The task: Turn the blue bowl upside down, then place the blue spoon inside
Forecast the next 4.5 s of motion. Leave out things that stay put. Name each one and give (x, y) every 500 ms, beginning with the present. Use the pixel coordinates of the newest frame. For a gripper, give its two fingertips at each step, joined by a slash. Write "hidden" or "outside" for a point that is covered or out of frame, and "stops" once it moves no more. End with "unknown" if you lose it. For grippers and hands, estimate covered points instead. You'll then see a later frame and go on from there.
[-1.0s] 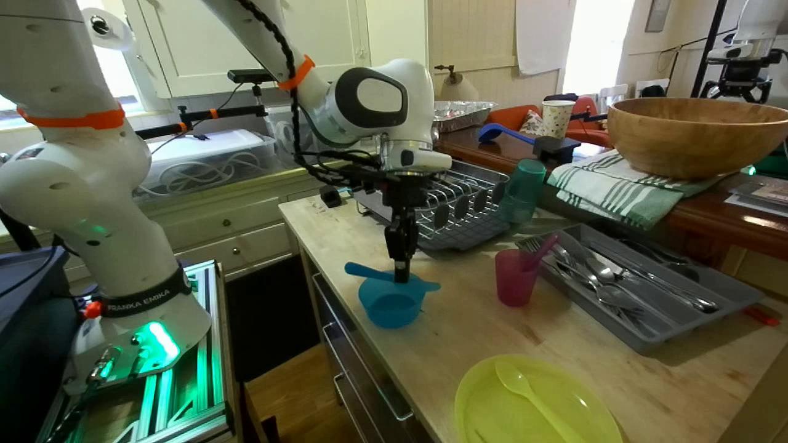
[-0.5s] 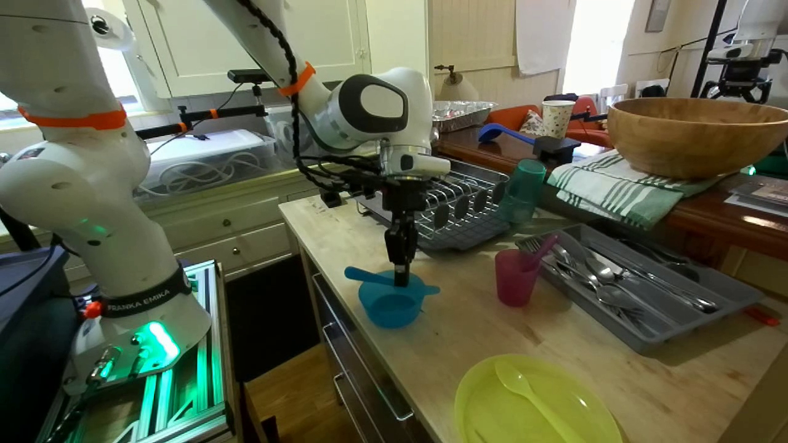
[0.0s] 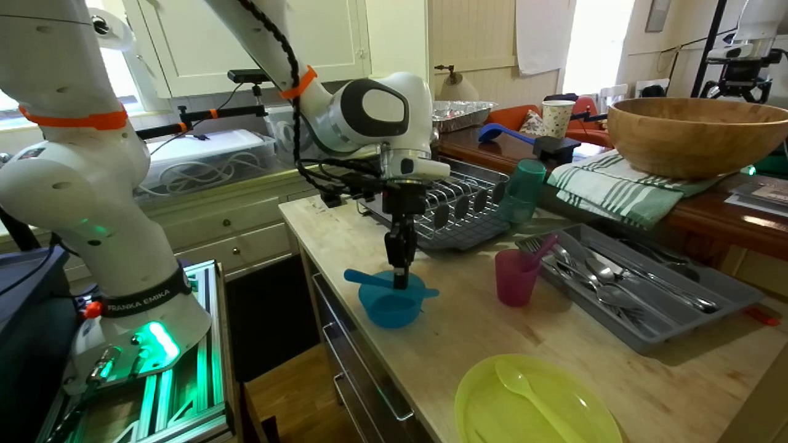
gripper: (402, 289)/(403, 288) (404, 289)/(404, 289) (406, 289)/(407, 289) (405, 291)/(409, 289) (402, 287)/(412, 281) (407, 280)/(419, 274) (410, 273)/(423, 263) (410, 260)/(423, 246) (419, 254)/(423, 232) (424, 255)/(420, 229)

